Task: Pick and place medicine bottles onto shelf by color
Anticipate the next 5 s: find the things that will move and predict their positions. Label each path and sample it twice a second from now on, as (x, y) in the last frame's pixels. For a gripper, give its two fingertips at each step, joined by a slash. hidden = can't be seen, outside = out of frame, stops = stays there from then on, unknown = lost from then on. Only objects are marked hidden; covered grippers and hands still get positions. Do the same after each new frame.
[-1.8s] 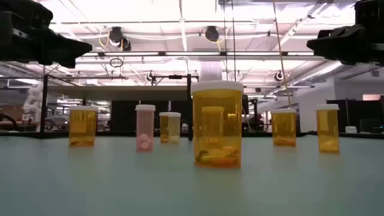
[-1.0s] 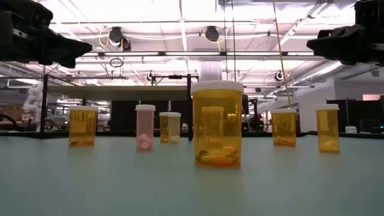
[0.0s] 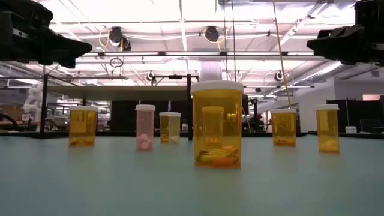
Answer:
robot's left gripper: (92, 48)/(90, 47) (92, 48)/(90, 47) (92, 48)/(90, 47) (92, 48)/(90, 47) (92, 48)/(90, 47) (92, 45)/(91, 44) (92, 9)/(91, 7) outside outside (96, 8)/outside (99, 54)/(84, 47)
robot's right gripper: (309, 53)/(309, 53) (309, 53)/(309, 53) (309, 53)/(309, 53) (309, 53)/(309, 53) (309, 53)/(309, 53) (309, 53)/(309, 53) (308, 56)/(308, 56) (308, 57)/(308, 57) (308, 57)/(308, 57) (302, 57)/(302, 57) (300, 55)/(300, 55)

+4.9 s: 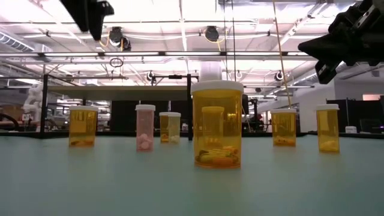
amber pill bottle with white cap: (83, 126) (83, 126) (83, 126) (83, 126) (83, 126) (83, 126) (85, 118) (101, 80) (110, 57) stops
robot's left gripper: (99, 45)/(87, 37) (98, 73)/(76, 65) (95, 95)/(64, 94) (102, 99)/(77, 101) (93, 118)/(67, 121) (92, 119)/(76, 121) (90, 119)/(75, 121) (103, 87)/(90, 85) (123, 40)/(116, 38) (124, 44)/(124, 44) (105, 55)/(109, 56)

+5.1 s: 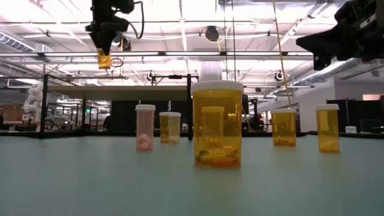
amber pill bottle with white cap: (104, 58) (97, 69) (91, 77) (92, 79) (95, 81) stops
robot's left gripper: (101, 56)/(106, 57) (85, 70)/(94, 72) (88, 77)/(96, 79) (90, 78)/(98, 80) (90, 78)/(99, 80) (92, 77)/(104, 80) (97, 61)/(109, 64) (115, 44)/(123, 45) (122, 17)/(127, 10) (117, 26)/(117, 20) (113, 27)/(110, 20)
robot's right gripper: (298, 47)/(298, 47) (294, 43)/(294, 43) (294, 40)/(294, 40) (294, 45)/(294, 45) (294, 45)/(294, 45) (294, 45)/(294, 45) (294, 45)/(294, 45) (294, 45)/(294, 45) (294, 41)/(294, 41) (277, 22)/(277, 22) outside

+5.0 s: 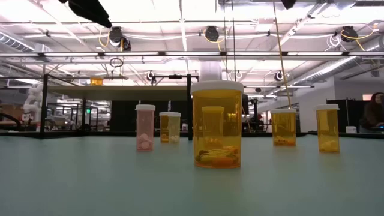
robot's left gripper: (113, 27)/(110, 20) (107, 28)/(100, 16) (102, 26)/(86, 7) (64, 39)/outside (20, 28)/outside outside outside outside outside outside outside
robot's right gripper: outside (256, 6)/(256, 6) (253, 20)/(253, 20) (268, 32)/(267, 34) (261, 32)/(260, 34) (257, 31)/(254, 41) (255, 29)/(249, 48) (253, 31)/(247, 50) stops

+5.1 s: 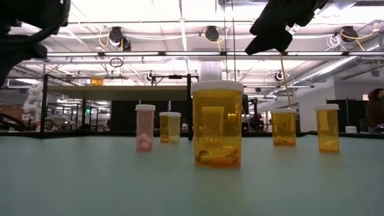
large amber pill bottle with white cap: hidden (5, 99) (43, 59) (61, 65) (85, 45) (84, 58) (83, 71) (83, 75) stops
robot's left gripper: outside (15, 93)/outside (50, 60)/(39, 52) (64, 63)/(61, 59) (85, 44)/(87, 41) (83, 57)/(87, 57) (79, 70)/(85, 71) (80, 73)/(88, 73) stops

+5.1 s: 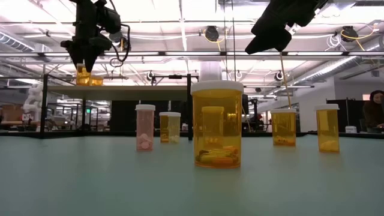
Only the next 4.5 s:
robot's left gripper: (80, 73)/(89, 73) (79, 73)/(88, 73) (78, 73)/(89, 73) (83, 66)/(92, 67) (92, 31)/(100, 30) (103, 39)/(109, 36) (138, 18)/(141, 14) (151, 10)/(152, 8) stops
robot's right gripper: (252, 33)/(247, 51) (252, 32)/(247, 51) (252, 33)/(247, 51) (252, 33)/(247, 51) (254, 34)/(246, 50) (244, 41)/(239, 50) (237, 45)/(236, 53) (258, 56)/(256, 66) (286, 77)/(284, 83) (286, 79)/(282, 84)

